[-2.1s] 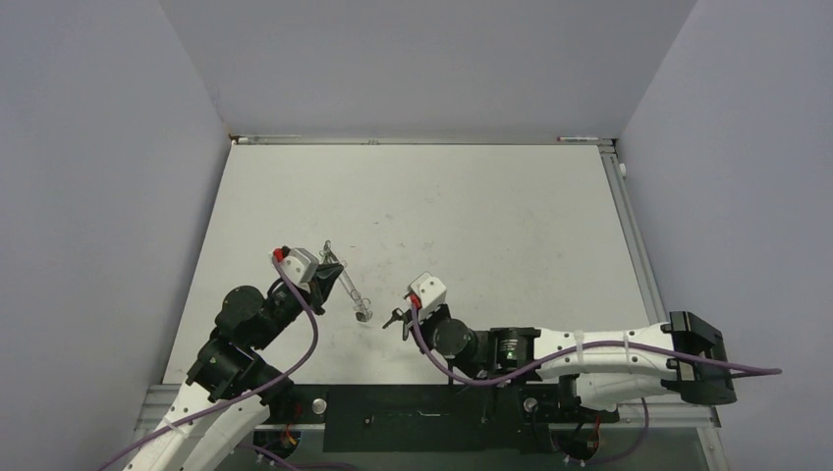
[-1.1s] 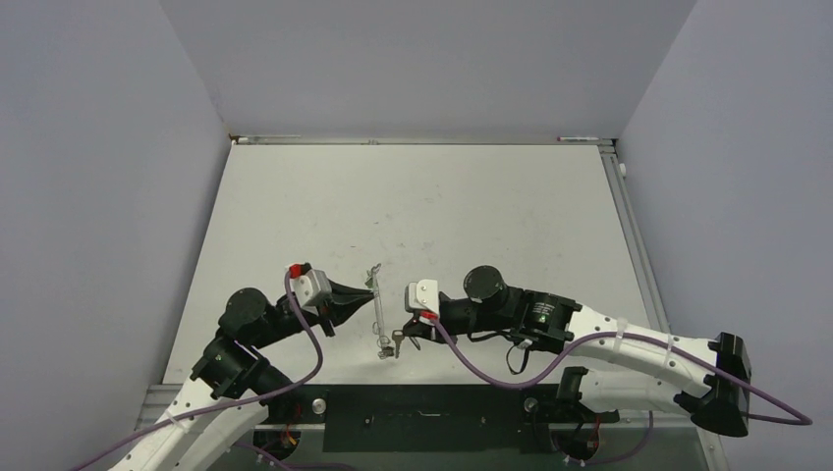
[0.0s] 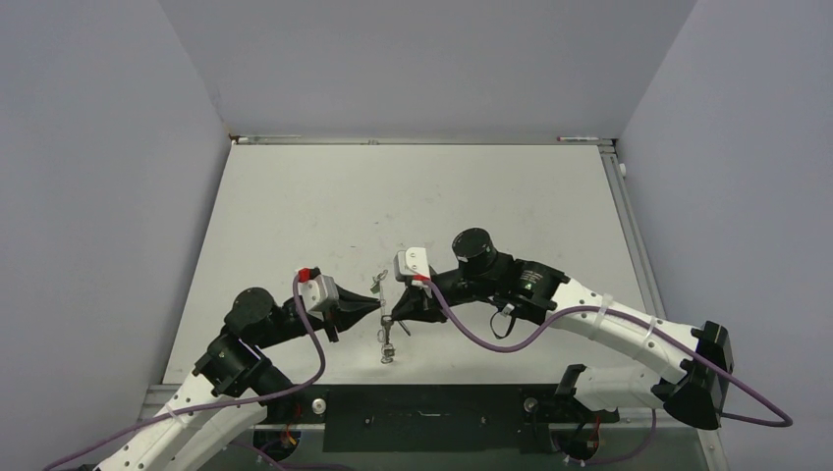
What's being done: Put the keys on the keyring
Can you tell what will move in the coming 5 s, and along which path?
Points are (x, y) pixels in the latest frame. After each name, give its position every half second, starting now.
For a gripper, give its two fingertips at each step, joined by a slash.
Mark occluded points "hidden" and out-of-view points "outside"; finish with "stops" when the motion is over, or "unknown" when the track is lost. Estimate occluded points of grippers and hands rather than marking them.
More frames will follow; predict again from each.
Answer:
large metal keyring with small rings: (384, 316) (383, 316) (383, 315) (383, 314) (383, 314) (379, 316) (377, 312) (372, 305) (366, 299) stops
silver key: (388, 328) (385, 318) (385, 311) (388, 310) (388, 311) (383, 341) (394, 304) (413, 300) (426, 318) stops
robot's left gripper: (380, 301)/(381, 304) (380, 301)/(381, 304) (380, 300)/(381, 303) (379, 298)/(380, 301) (379, 298)/(380, 301) (377, 296)/(378, 299) (375, 294)/(376, 297) (365, 285)/(367, 287) stops
robot's right gripper: (392, 316)/(392, 312) (386, 306)/(386, 301) (384, 304)/(384, 299) (385, 296)/(386, 292) (385, 299)/(385, 295) (384, 329)/(383, 325) (397, 296)/(398, 291) (428, 287)/(430, 284) (423, 313)/(429, 308) (421, 311)/(431, 301) (428, 316)/(434, 310)

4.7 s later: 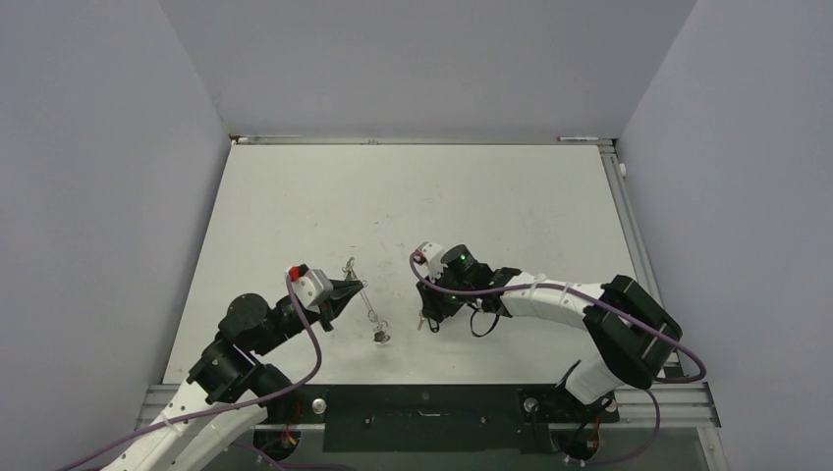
silver key: (422, 319) (422, 319) (420, 319) (419, 316) (417, 316) (416, 300) (415, 295) (413, 295) (402, 304) (387, 315) (383, 307)
robot's right gripper: (424, 313)/(433, 304) (429, 316)/(434, 310) (429, 315)/(433, 310) (428, 313)/(432, 310) (425, 313)/(427, 311) (415, 297)/(417, 293) (415, 292)/(417, 289) (418, 287)/(420, 284) (399, 298)/(401, 294) (386, 309)/(387, 305) (382, 306)/(383, 302)

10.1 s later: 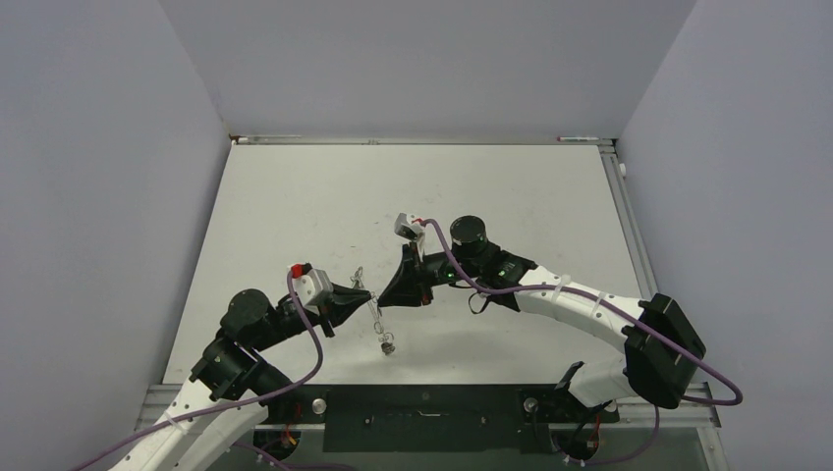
robot's right gripper: (379, 302)/(380, 299) (380, 299)/(380, 296) (378, 300)/(378, 297) (374, 304)/(374, 301) (375, 315)/(374, 303) (382, 309)/(383, 290) (375, 321)/(374, 301) (372, 312)/(372, 291) (367, 313)/(366, 296) stops

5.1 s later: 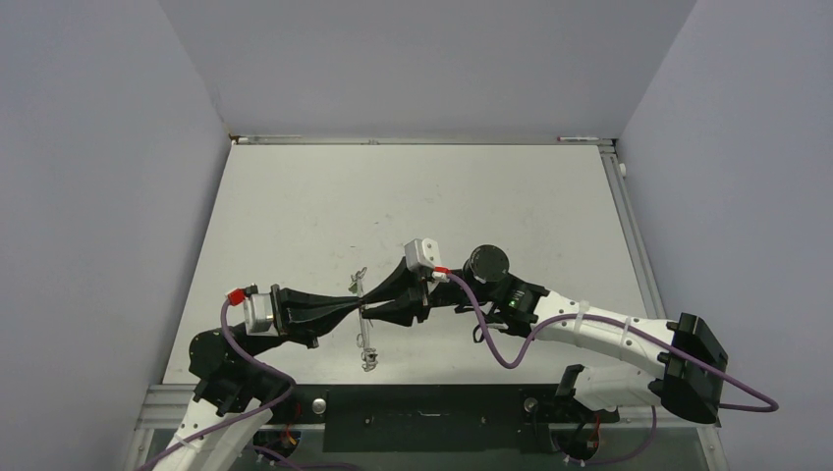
large metal keyring with small rings: (363, 319) (363, 321) (366, 314) (391, 303) (414, 305) (414, 311) (401, 325) (393, 334) stops
silver key: (364, 314) (364, 314) (368, 308) (396, 297) (423, 309) (419, 315) (411, 324) (404, 331) stops
robot's left gripper: (359, 297)/(360, 300) (359, 296)/(359, 300) (356, 290)/(360, 303) (356, 286)/(362, 301) (364, 285)/(370, 298) (371, 289)/(376, 302) (387, 307)/(389, 322) (397, 315)/(397, 327) stops
robot's right gripper: (362, 313)/(360, 300) (361, 309)/(360, 303) (364, 299)/(364, 293) (392, 287)/(393, 282) (420, 302)/(422, 298) (416, 310)/(417, 305) (403, 317)/(403, 312) (399, 326)/(399, 321) stops

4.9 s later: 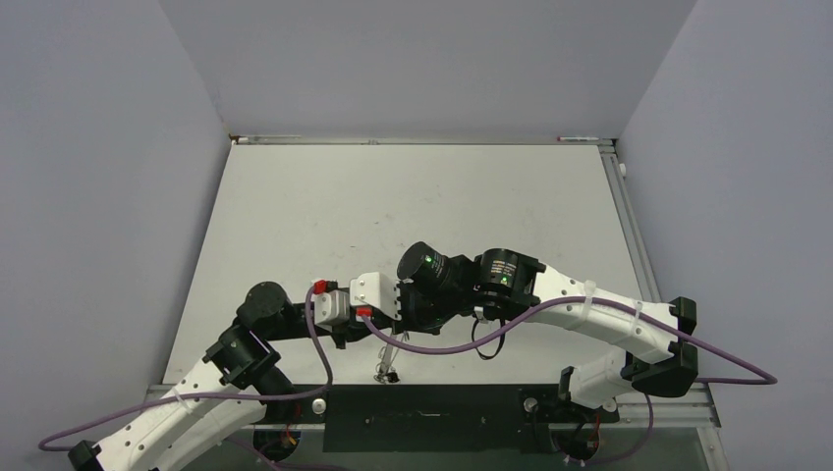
large metal keyring with small rings: (393, 337) (393, 334) (386, 331) (379, 328) (374, 327) (369, 326) (367, 325) (366, 324) (367, 320) (380, 321) (393, 314)
silver key: (405, 336) (404, 336) (394, 330) (384, 324) (378, 319) (373, 317) (371, 317) (370, 317) (372, 317) (386, 317) (400, 314)
robot's left gripper: (396, 315)/(396, 322) (393, 312)/(395, 322) (394, 318)/(394, 321) (381, 302)/(382, 305) (372, 300)/(373, 303) (368, 299)/(369, 302) (367, 298)/(368, 301) (367, 297)/(368, 300) (367, 297)/(368, 301) (363, 288)/(368, 304) (370, 288)/(376, 307)
robot's right gripper: (400, 327)/(399, 322) (398, 328)/(398, 323) (398, 327)/(397, 322) (391, 325)/(390, 304) (392, 326)/(395, 295) (381, 311)/(383, 287) (372, 325)/(371, 304) (368, 316)/(368, 303) (366, 311)/(366, 305) (377, 309)/(377, 304) (396, 294)/(397, 289)

